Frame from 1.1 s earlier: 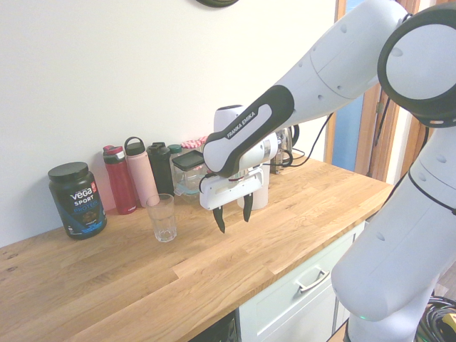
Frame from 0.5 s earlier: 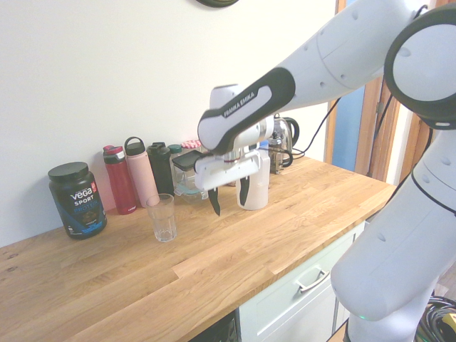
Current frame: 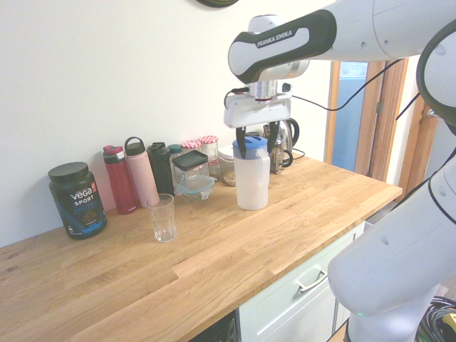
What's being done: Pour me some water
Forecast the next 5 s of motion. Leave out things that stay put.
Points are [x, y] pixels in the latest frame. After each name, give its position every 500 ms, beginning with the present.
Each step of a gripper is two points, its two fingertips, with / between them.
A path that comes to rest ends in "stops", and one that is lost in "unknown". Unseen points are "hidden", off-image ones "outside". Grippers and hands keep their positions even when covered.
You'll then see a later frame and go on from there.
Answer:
translucent pitcher with blue lid: [252, 173] [252, 173] [251, 173] [249, 173] [247, 174] [247, 173] [248, 171] [233, 170] [214, 179] [206, 183] [206, 185]
robot gripper: [244, 158]/[269, 152] [257, 166]/[280, 161] [253, 174]/[272, 168] [254, 174]/[266, 170] [254, 174]/[260, 171] [255, 173]/[259, 171] [257, 169]/[261, 166] [247, 163]/[251, 161] [231, 169]/[233, 166] [222, 172]/[223, 168] [219, 172]/[220, 168]

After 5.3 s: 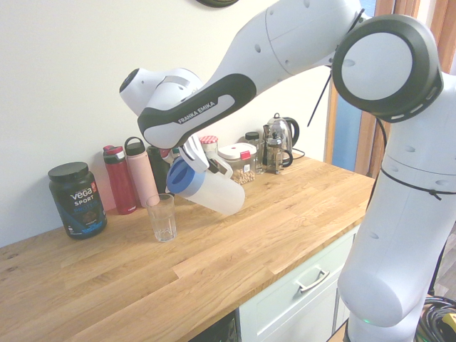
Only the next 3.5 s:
translucent pitcher with blue lid: [206, 186] [200, 181] [203, 179] [209, 177] [229, 163] [250, 158] [268, 162] [269, 170]
robot gripper: [217, 172]/[219, 168] [210, 168]/[211, 164] [214, 166]/[216, 162] [222, 164]/[223, 161] [244, 153]/[247, 150] [265, 153]/[269, 150] [280, 161]/[284, 159] [279, 170]/[284, 167]

